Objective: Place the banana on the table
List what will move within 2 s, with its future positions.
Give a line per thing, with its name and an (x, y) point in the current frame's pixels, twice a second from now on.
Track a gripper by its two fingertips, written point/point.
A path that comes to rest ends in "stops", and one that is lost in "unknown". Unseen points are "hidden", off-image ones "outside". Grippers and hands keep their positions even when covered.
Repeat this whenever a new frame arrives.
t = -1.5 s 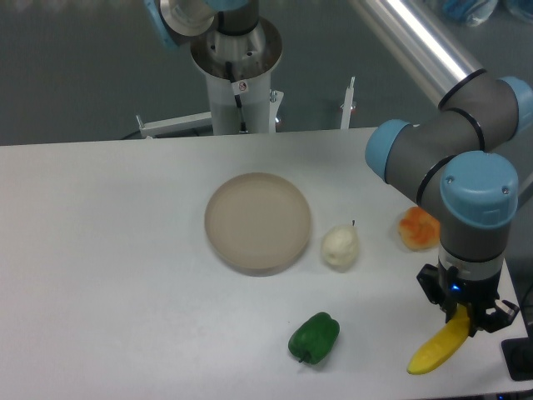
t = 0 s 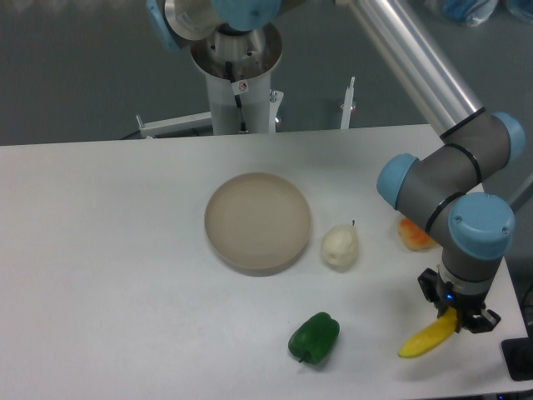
yellow banana: (435, 317) (417, 306) (406, 302) stops
gripper: (461, 332)/(449, 324) (432, 309)/(421, 302) (423, 305)/(407, 296) (456, 314)/(410, 290) (458, 315)/(407, 288)

